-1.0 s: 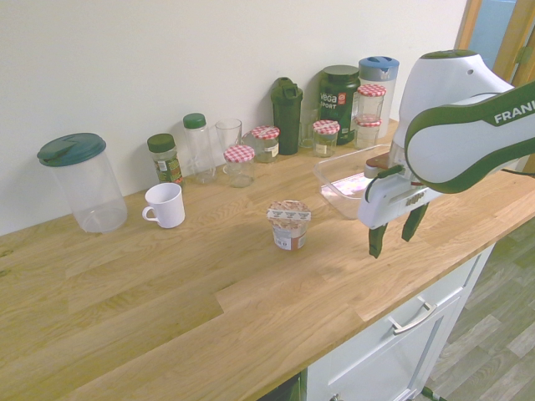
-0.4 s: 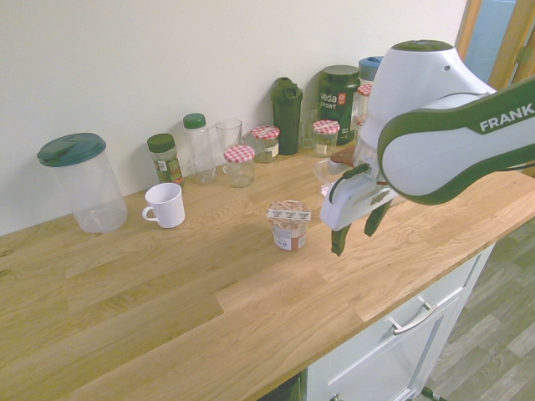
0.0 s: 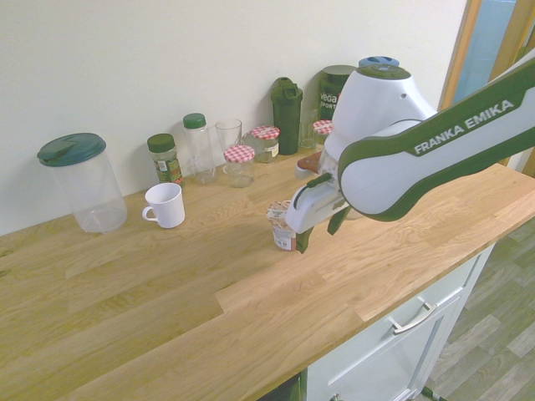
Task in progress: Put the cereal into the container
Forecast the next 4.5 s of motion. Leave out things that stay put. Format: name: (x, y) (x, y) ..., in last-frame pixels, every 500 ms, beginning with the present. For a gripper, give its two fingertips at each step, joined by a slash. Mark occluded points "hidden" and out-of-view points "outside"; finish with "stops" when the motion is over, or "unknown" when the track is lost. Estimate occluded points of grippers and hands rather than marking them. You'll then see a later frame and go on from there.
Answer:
small cereal cup: (289, 225) (289, 225) (288, 224) (279, 229) (280, 227) (308, 165) (370, 140) (368, 153) (366, 166) (364, 176)
robot gripper: (301, 252)/(331, 234) (284, 249)/(313, 230) (273, 245)/(303, 226) (264, 247)/(293, 228) (267, 242)/(292, 226) (293, 180)/(320, 165) (357, 154)/(381, 141) (355, 166)/(380, 154) (353, 178)/(379, 166) (351, 188)/(378, 176)

